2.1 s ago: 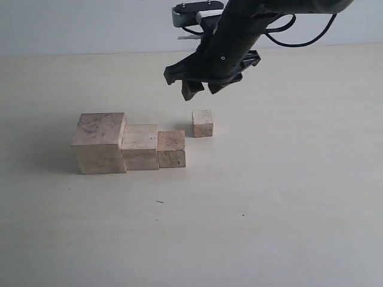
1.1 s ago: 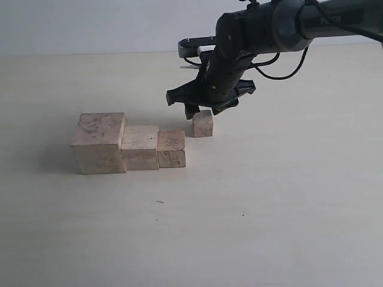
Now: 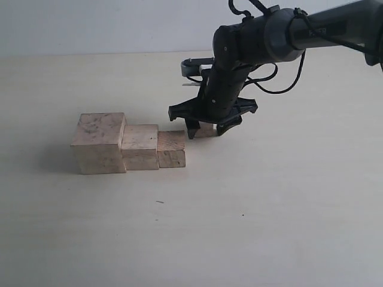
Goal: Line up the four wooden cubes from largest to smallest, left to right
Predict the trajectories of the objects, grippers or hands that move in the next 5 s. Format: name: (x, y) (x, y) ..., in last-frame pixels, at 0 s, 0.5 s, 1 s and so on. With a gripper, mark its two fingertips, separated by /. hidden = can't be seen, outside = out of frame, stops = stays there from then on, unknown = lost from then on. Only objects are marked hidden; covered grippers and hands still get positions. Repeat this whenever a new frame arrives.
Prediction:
smallest wooden cube: (203, 124) (208, 124) (215, 105) (212, 116) (205, 146) (199, 149) (199, 150) (198, 151) (197, 151) stops
robot's right gripper: (190, 136)/(219, 133) (197, 136)/(218, 132) (221, 129)/(225, 112) (220, 127)/(222, 110) (213, 162)/(212, 146) (206, 163)/(208, 148) (206, 168)/(209, 147) (226, 145)/(231, 122) (218, 151)/(226, 129) (209, 154)/(220, 133) (220, 147)/(230, 128)

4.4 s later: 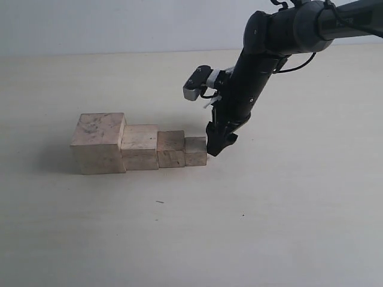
robot's right gripper: (211, 154)/(221, 133) (214, 153)/(224, 133) (233, 94)/(234, 94) (228, 18)/(228, 18) (259, 8)/(260, 8) outside outside outside outside outside outside

